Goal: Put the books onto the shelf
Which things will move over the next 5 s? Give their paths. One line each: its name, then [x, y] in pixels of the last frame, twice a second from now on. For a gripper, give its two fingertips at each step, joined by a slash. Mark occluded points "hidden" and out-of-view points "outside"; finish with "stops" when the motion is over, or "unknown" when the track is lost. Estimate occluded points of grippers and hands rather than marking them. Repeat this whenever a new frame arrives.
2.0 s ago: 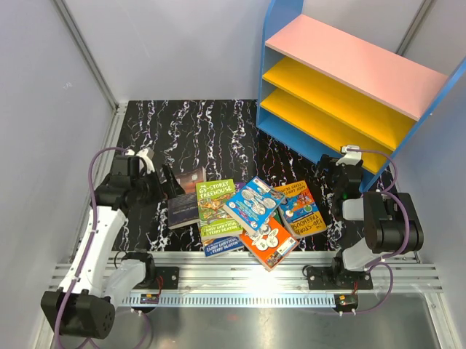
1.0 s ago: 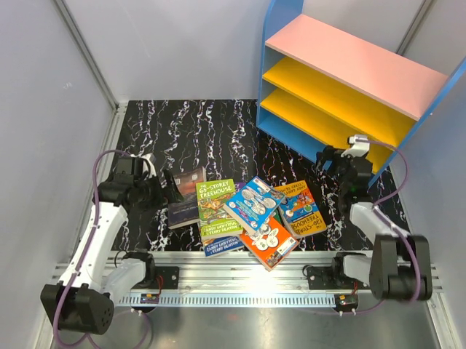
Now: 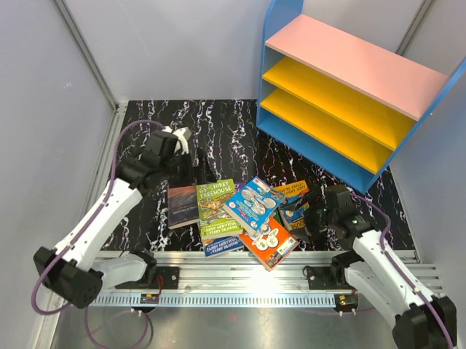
light blue book: [254, 205] [254, 205] [253, 206] [252, 199] [254, 170] [266, 165] [275, 149] [285, 127] [298, 99] [316, 60] [320, 38]
lime green 65-Storey Treehouse book: [219, 210] [219, 210] [218, 210] [212, 211] stops
robot's left gripper: [193, 183]/[216, 179] [214, 183]/[237, 180] [230, 180]/[252, 178] [241, 187]/[263, 186] [227, 146]/[250, 144] [260, 153]/[265, 150] [273, 130]/[273, 128] [277, 99]/[278, 96] [279, 96]/[280, 93] [256, 110]/[263, 100] [233, 143]/[241, 137]
robot's right gripper: [281, 208]/[290, 231] [275, 200]/[283, 221] [265, 198]/[272, 214] [263, 199]/[265, 202] [266, 157]/[269, 160] [280, 158]/[283, 161] [277, 140]/[289, 158] [281, 147]/[284, 155] [300, 131]/[303, 135] [322, 80]/[327, 84] [310, 34]/[313, 39]

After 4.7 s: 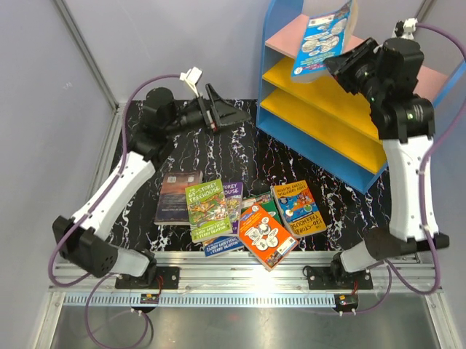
light blue book: [324, 41] [316, 35] [307, 28] [306, 30] [309, 36] stops
lime green 65-Storey Treehouse book: [208, 211] [208, 211] [208, 211] [208, 211] [208, 211] [208, 211] [209, 211] [211, 208] [218, 199] [229, 165] [268, 91]
robot's left gripper: [242, 123]/[250, 115] [230, 149]/[240, 142] [228, 151]/[239, 144] [228, 151]/[239, 144] [224, 155]/[237, 147] [202, 174]/[223, 164] [180, 217]/[202, 205] [187, 213]/[207, 202] [203, 196]/[205, 195] [204, 181]/[208, 179] [193, 157]/[211, 146]
robot's right gripper: [325, 61]/[329, 66] [303, 33]/[306, 39] [296, 28]/[299, 36] [293, 26]/[304, 49] [305, 46]/[323, 67] [257, 123]/[277, 136] [225, 173]/[241, 184] [211, 191]/[228, 199] [215, 194]/[232, 201] [226, 187]/[231, 188] [269, 92]/[272, 96]

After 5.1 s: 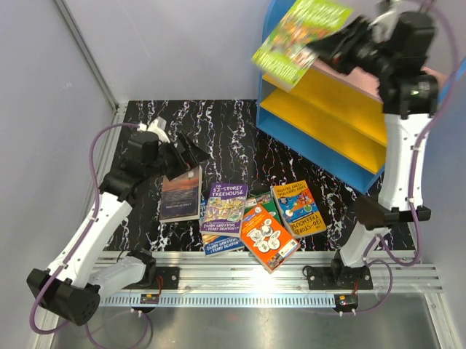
lime green 65-Storey Treehouse book: [301, 41] [340, 21] [317, 25] [319, 28] stops
purple 52-Storey Treehouse book: [224, 209] [224, 209] [224, 209] [224, 209] [224, 209] [225, 209] [226, 208] [232, 204] [245, 189] [257, 177] [266, 171]
robot's left gripper: [191, 167]/[210, 156] [187, 190]/[206, 178] [192, 192]/[212, 181] [193, 191]/[213, 181] [195, 190]/[214, 180] [203, 196]/[223, 188] [209, 211]/[228, 203] [213, 209]/[231, 201] [212, 208]/[231, 200] [211, 181]/[227, 171] [237, 184]/[248, 171]
robot's right gripper: [305, 48]/[308, 52] [345, 25]/[344, 31] [327, 17]/[326, 37] [347, 17]/[348, 42] [342, 31]/[347, 55] [268, 138]/[284, 150] [253, 177]/[269, 190] [235, 191]/[251, 202] [241, 195]/[244, 197] [275, 159]/[277, 163] [278, 168]/[279, 172]

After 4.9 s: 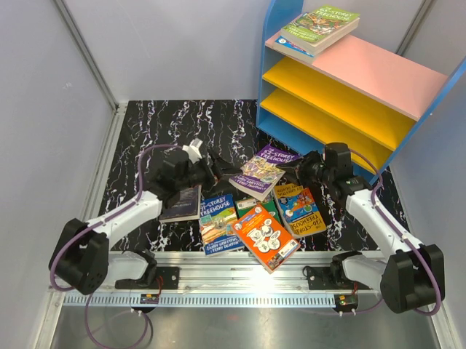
purple 52-Storey Treehouse book: [265, 172] [271, 166] [282, 147] [286, 128] [283, 115] [279, 106] stops
robot's left gripper: [232, 184]/[243, 171] [256, 176]/[258, 174] [269, 155]/[271, 152] [272, 134]/[274, 131] [275, 111]/[276, 107] [271, 113]/[274, 94] [243, 131]/[254, 113] [223, 180]/[243, 172] [184, 173]/[210, 174] [180, 184]/[202, 193] [177, 190]/[198, 201]
robot's right gripper: [278, 167]/[279, 171] [281, 166]/[282, 170] [291, 136]/[297, 159] [308, 144]/[317, 166] [309, 154]/[319, 175] [301, 152]/[313, 174] [291, 156]/[304, 176] [277, 203]/[293, 221] [275, 206]/[291, 223] stops

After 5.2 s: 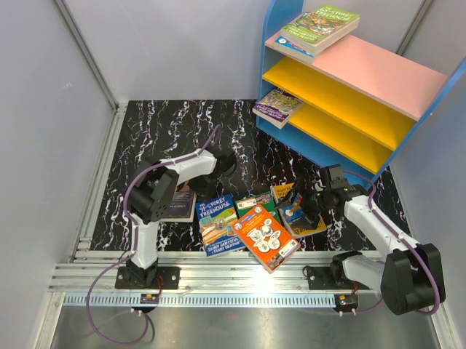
dark A Tale of Two Cities book: [177, 194] [169, 191] [218, 149] [238, 139] [252, 147] [259, 160] [266, 170] [277, 179] [283, 183] [284, 185] [264, 191]
robot's left gripper: [178, 191]/[195, 200] [181, 195]/[184, 197] [216, 152]/[220, 152] [236, 133]/[236, 130] [237, 143]/[235, 140] [249, 153]/[249, 149] [207, 137]/[235, 143] [254, 173]/[276, 200] [280, 193]/[298, 222] [276, 201]/[280, 206] [249, 194]/[254, 196]
robot's right gripper: [275, 208]/[291, 225] [275, 209]/[291, 225] [269, 190]/[279, 208] [270, 164]/[273, 182] [276, 144]/[271, 161] [280, 145]/[279, 148] [283, 154]/[285, 158] [294, 174]/[297, 178] [294, 176]/[298, 180] [299, 174]/[303, 178] [300, 140]/[319, 163]

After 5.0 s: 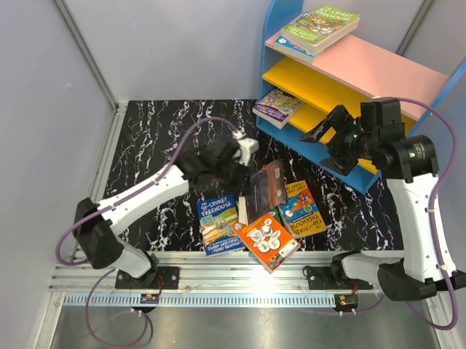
dark A Tale of Two Cities book: [262, 192] [284, 151] [289, 148] [294, 146] [293, 133] [287, 116] [278, 106] [275, 109] stops
robot's left gripper: [248, 192]/[252, 194] [259, 153]/[260, 152] [273, 136]/[273, 134] [272, 143]/[273, 141] [271, 136]/[272, 133] [266, 116]/[267, 113] [263, 105]/[264, 102] [252, 114]/[262, 96] [247, 119]/[260, 102] [245, 117]/[258, 100] [255, 120]/[270, 104]
robot's right gripper: [302, 139]/[321, 161] [306, 146]/[326, 167] [305, 144]/[326, 165] [303, 142]/[324, 163] [301, 144]/[322, 165] [300, 147]/[321, 168] [298, 148]/[319, 168] [297, 149]/[318, 169] [295, 151]/[316, 171] [295, 154]/[315, 173] [294, 155]/[315, 174]

